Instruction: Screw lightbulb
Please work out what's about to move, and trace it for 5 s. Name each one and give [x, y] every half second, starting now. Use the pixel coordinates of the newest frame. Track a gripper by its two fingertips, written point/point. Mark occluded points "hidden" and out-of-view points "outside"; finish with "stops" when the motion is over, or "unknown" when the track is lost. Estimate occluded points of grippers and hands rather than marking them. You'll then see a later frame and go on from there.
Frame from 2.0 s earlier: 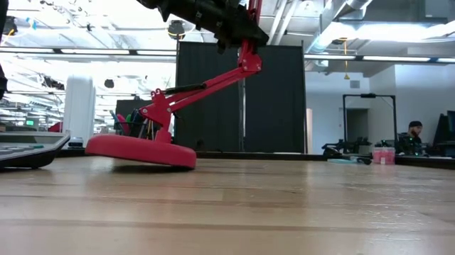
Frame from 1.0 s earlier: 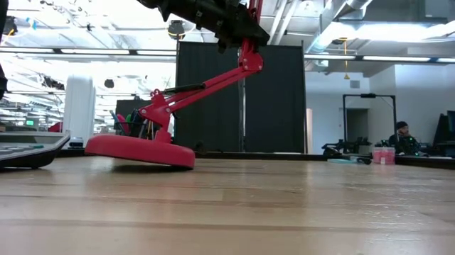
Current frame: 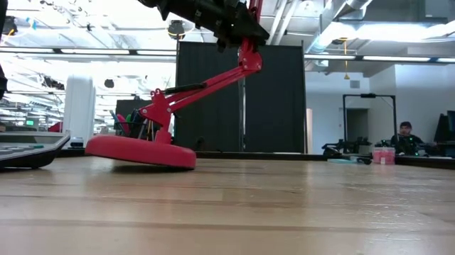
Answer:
red desk lamp: [186, 92] [196, 94] [227, 101] [269, 129] [266, 129] [266, 129] [266, 129] [266, 126] [267, 113] [269, 99] [263, 91]
robot's left gripper: [265, 42]/[269, 36] [243, 27]/[246, 16] [217, 81]/[219, 74] [222, 114]/[225, 110] [228, 78]/[232, 74] [278, 109]/[288, 110] [293, 137]/[305, 140] [280, 149]/[288, 154] [281, 153]/[283, 154] [294, 114]/[296, 114] [301, 51]/[303, 50]

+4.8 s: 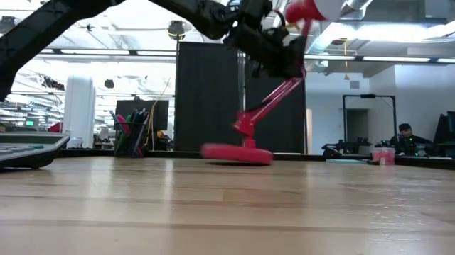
red desk lamp: [270, 91] [253, 91] [236, 91] [230, 89] [232, 87] [235, 85] [236, 84] [234, 85] [231, 86] [235, 86] [253, 86]
robot's left gripper: [299, 69]/[302, 69] [301, 47]/[304, 46] [270, 58]/[272, 57] [284, 24]/[286, 22] [292, 11]/[294, 8] [289, 20]/[291, 17] [290, 14]/[292, 11] [289, 21]/[291, 18] [287, 29]/[289, 26] [287, 29]/[290, 24] [250, 56]/[253, 50]

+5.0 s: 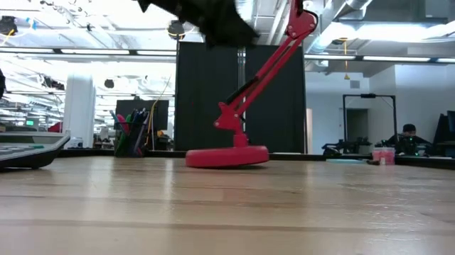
robot's left gripper: [250, 56]/[253, 50] [206, 123]/[208, 124] [213, 160]/[214, 161] [215, 160]/[217, 161] [215, 160]/[217, 161] [213, 146]/[215, 146] [204, 129]/[206, 128] [177, 84]/[177, 82] [135, 20]/[132, 14] [102, 13]/[102, 13] [107, 20]/[107, 20]
robot's right gripper: outside outside [276, 3]/[276, 5] [255, 31]/[255, 33] [250, 34]/[250, 37] [263, 1]/[262, 18] outside outside outside outside [359, 6]/[359, 6]

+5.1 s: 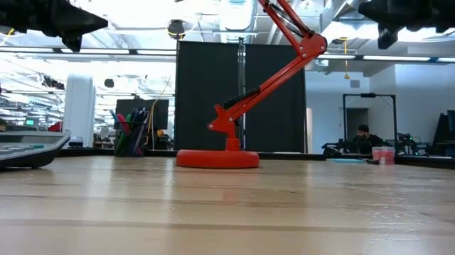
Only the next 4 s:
robot's left gripper: [107, 19]/[107, 19] [120, 48]/[120, 48] [120, 59]/[120, 59] [120, 64]/[120, 64] stops
robot's right gripper: [356, 15]/[356, 15] [348, 50]/[348, 50] [357, 58]/[357, 58] [357, 64]/[356, 65] stops

